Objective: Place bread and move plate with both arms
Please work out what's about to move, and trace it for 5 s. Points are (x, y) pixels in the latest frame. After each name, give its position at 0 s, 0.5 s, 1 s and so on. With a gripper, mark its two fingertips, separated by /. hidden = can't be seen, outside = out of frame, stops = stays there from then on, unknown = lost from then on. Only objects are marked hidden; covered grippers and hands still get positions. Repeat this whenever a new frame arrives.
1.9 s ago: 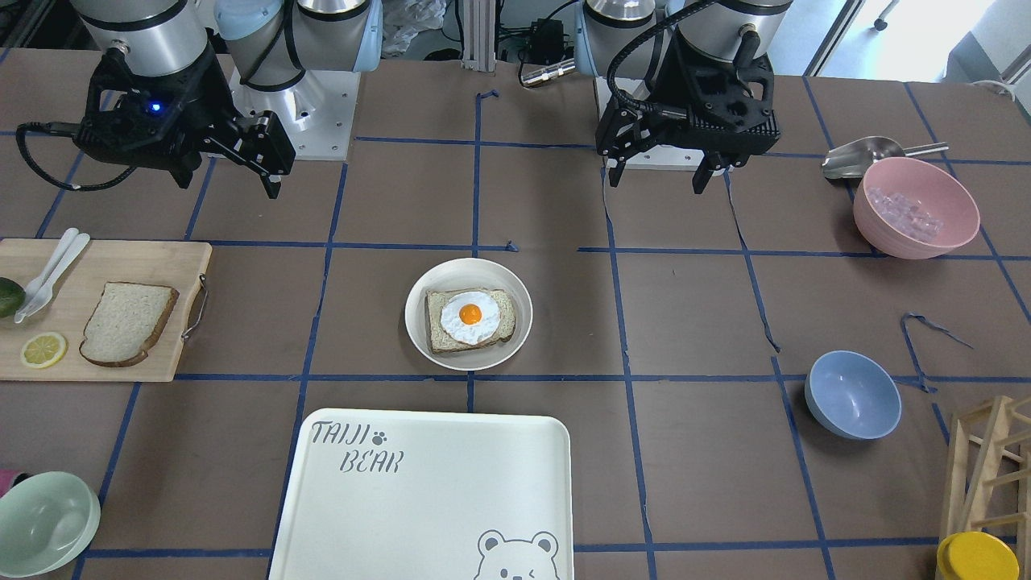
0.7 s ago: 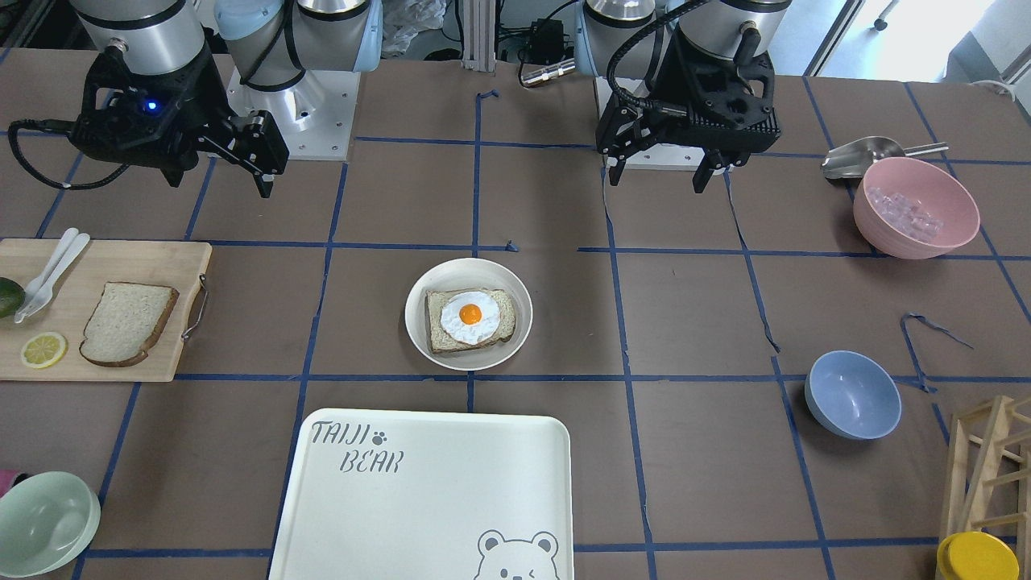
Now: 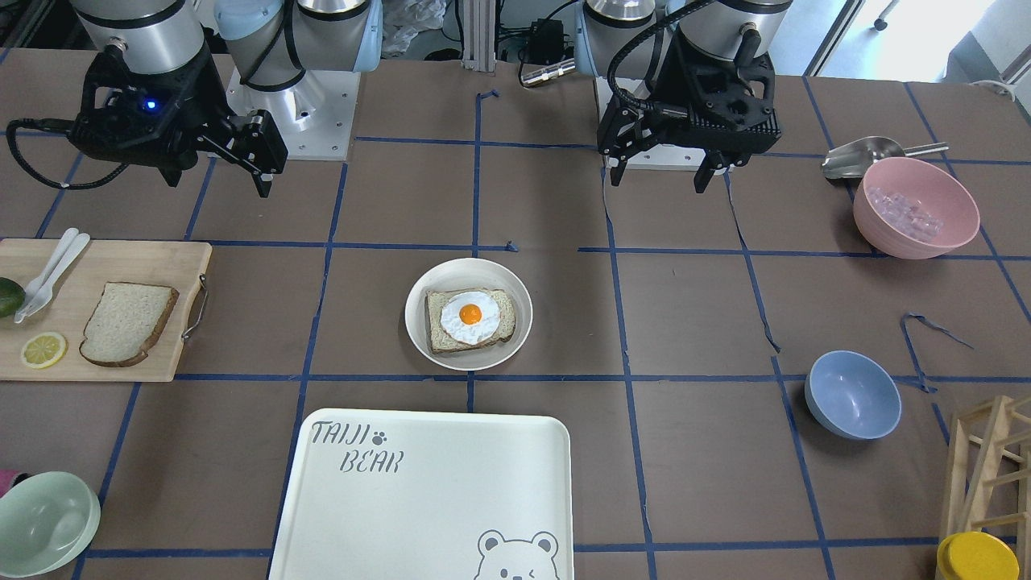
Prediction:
robot's right gripper: (264, 192)/(181, 182) (263, 191)/(180, 181) (265, 189)/(183, 180) (267, 188)/(184, 179) (268, 194)/(186, 185) (265, 204)/(184, 198) (240, 242)/(163, 234) (191, 304)/(125, 292) (180, 329)/(128, 316) (166, 332)/(129, 322) (160, 340)/(126, 331)

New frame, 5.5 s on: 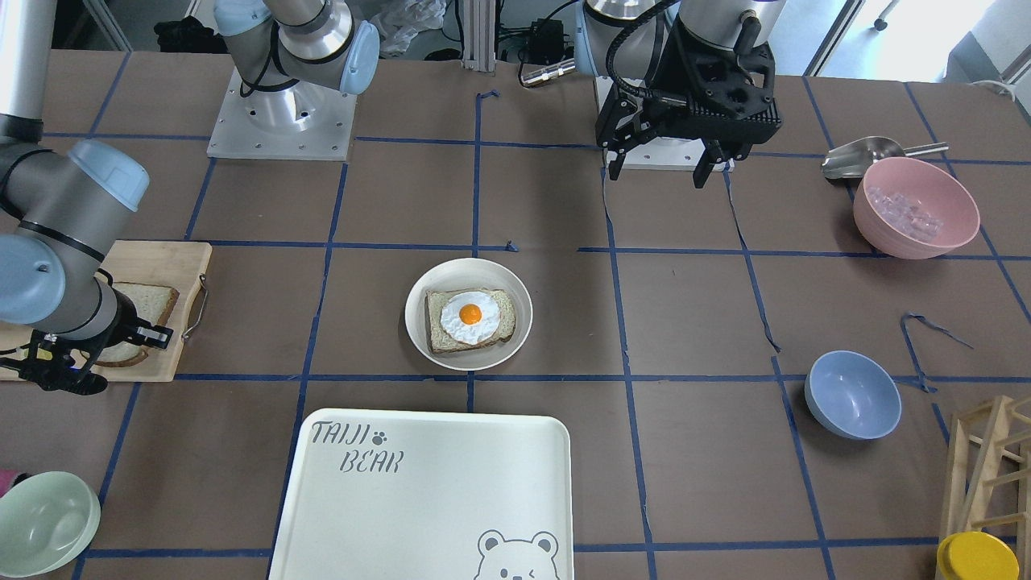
plain bread slice: (127, 322) (127, 322) (127, 322) (127, 320) (125, 310) (124, 301) (148, 291) (255, 283) (362, 274) (448, 271) (454, 286)
robot's right gripper: (161, 342)/(128, 333) (159, 341)/(129, 333) (156, 339)/(128, 332) (158, 340)/(130, 333) (144, 335)/(138, 334) (135, 315)/(131, 314) (146, 287)/(144, 287) (270, 275)/(268, 274) (400, 257)/(398, 257) (456, 264)/(455, 264) (464, 282)/(463, 282)

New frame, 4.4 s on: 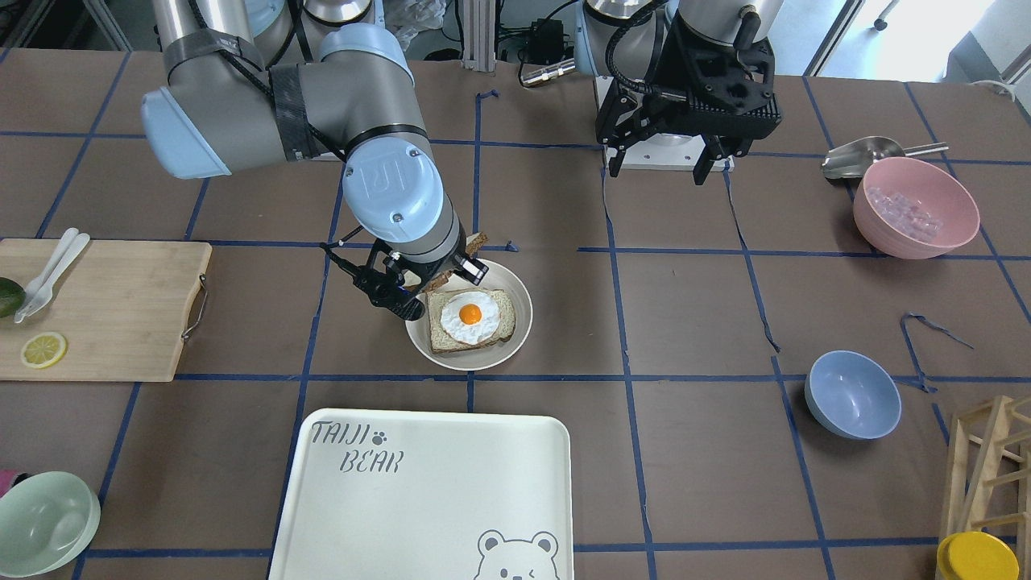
plain bread slice: (446, 267) (453, 283) (459, 297) (457, 306) (457, 306) (456, 306) (456, 306) (456, 306) (457, 306) stops
robot's left gripper: (690, 179)/(614, 172) (690, 178)/(614, 172) (690, 178)/(614, 172) (690, 178)/(614, 172) (690, 182)/(613, 175) (675, 222)/(603, 217) (638, 278)/(575, 275) (597, 299)/(542, 299) (570, 299)/(517, 304) (558, 304)/(522, 307) (539, 309)/(534, 309)
robot's right gripper: (451, 260)/(450, 260) (463, 278)/(462, 277) (469, 292)/(467, 290) (483, 307)/(466, 296) (453, 305)/(408, 294) (394, 246)/(319, 247) (344, 215)/(263, 217) (333, 214)/(251, 221) (300, 215)/(215, 218) (289, 200)/(202, 201) (288, 197)/(201, 198)

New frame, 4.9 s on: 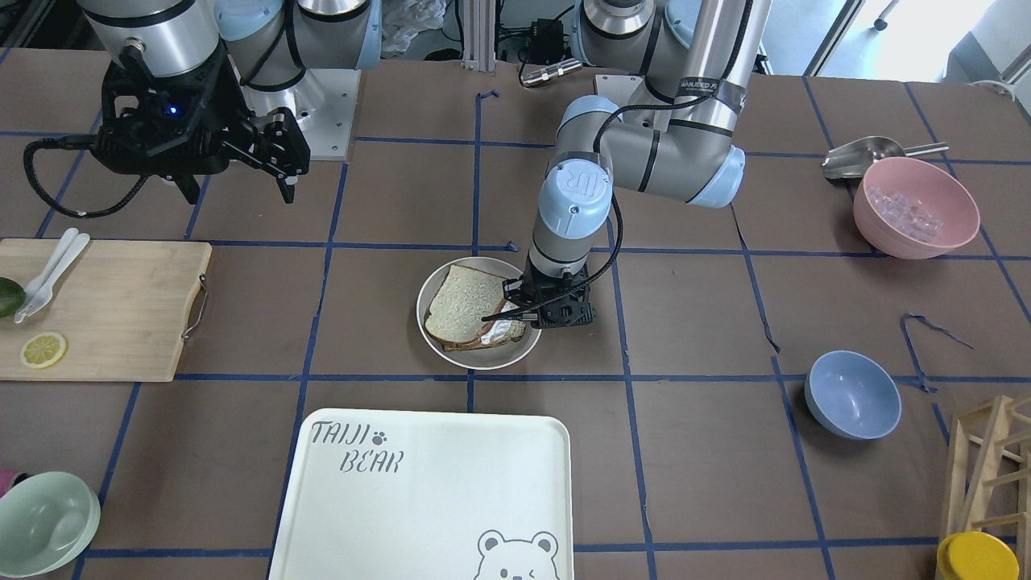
plain bread slice: (466, 304) (458, 316) (449, 327) (443, 364) (436, 409) (430, 454) (427, 492) stops
white round plate: (478, 313) (472, 322) (465, 332) (459, 370) (453, 415) (448, 461) (445, 498) stops
bread slice with fried egg: (482, 317) (476, 327) (470, 336) (465, 375) (461, 420) (456, 465) (451, 501) stops
robot's left gripper: (541, 309)/(534, 309) (535, 309)/(530, 310) (525, 318)/(523, 318) (526, 327)/(523, 327) (526, 370)/(524, 370) (519, 454)/(517, 454) (517, 479)/(514, 479) (534, 471)/(502, 472) (575, 363)/(509, 359) (637, 217)/(563, 213) (690, 174)/(613, 175)
robot's right gripper: (288, 198)/(201, 199) (286, 196)/(199, 197) (284, 193)/(197, 193) (283, 192)/(195, 192) (281, 192)/(194, 192) (282, 192)/(194, 192) (281, 192)/(194, 192) (280, 188)/(192, 188) (281, 184)/(193, 184) stops

